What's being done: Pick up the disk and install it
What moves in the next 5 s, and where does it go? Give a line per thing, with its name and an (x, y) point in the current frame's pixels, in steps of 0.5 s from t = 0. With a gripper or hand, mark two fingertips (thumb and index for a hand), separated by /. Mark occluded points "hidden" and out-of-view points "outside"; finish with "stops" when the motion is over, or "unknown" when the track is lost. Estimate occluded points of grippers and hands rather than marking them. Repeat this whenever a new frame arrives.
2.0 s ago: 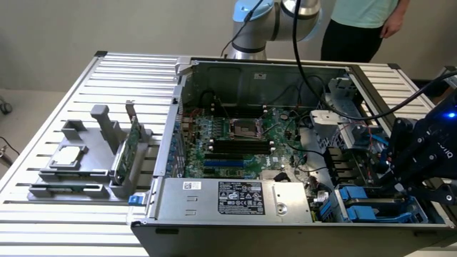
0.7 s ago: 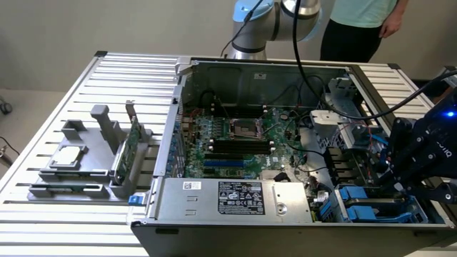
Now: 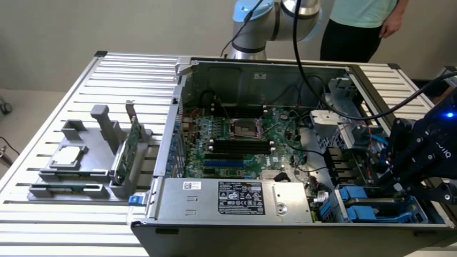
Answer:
gripper: (384, 191)/(382, 187) (384, 191)/(382, 188) (384, 192)/(382, 188) (384, 192)/(382, 188) (383, 192)/(382, 188) (384, 193)/(381, 188) (387, 192)/(383, 183) (394, 186)/(390, 177) (402, 179)/(398, 170) (401, 177)/(396, 168) (388, 176)/(384, 167)

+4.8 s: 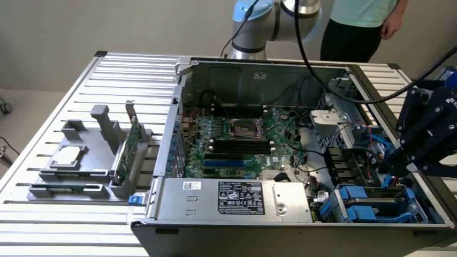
human hand: (381, 37)/(384, 39) (381, 35)/(384, 38) (382, 30)/(385, 33) outside outside outside outside outside (367, 25)/(370, 27) (372, 27)/(375, 30) (377, 30)/(381, 32)
gripper: (394, 177)/(390, 167) (383, 176)/(378, 167) (382, 176)/(378, 167) (382, 176)/(378, 167) (382, 176)/(378, 167) (382, 172)/(378, 163) (384, 172)/(380, 163) (383, 173)/(379, 164) (381, 174)/(377, 165) stops

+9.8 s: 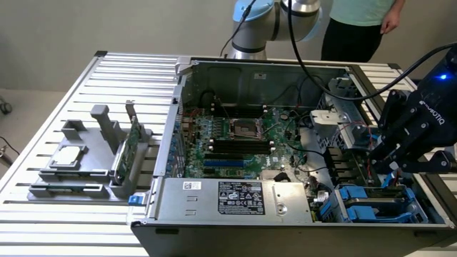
gripper: (380, 174)/(374, 162) (381, 176)/(375, 163) (381, 175)/(376, 165) (380, 172)/(377, 168) (380, 172)/(378, 168) (380, 172)/(378, 168) (379, 173)/(377, 169) (379, 178)/(377, 174) (378, 182)/(376, 178) stops

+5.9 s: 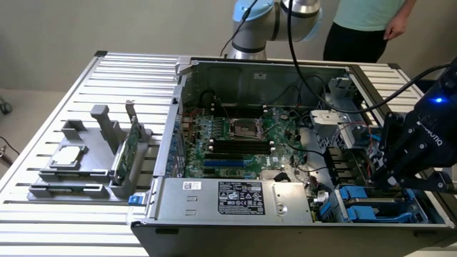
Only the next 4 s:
human hand: (383, 39)/(388, 40) (382, 38)/(386, 39) (380, 37)/(384, 39) (378, 37)/(382, 38) (376, 36)/(380, 37) (375, 35)/(378, 37) (373, 35)/(376, 36) stops

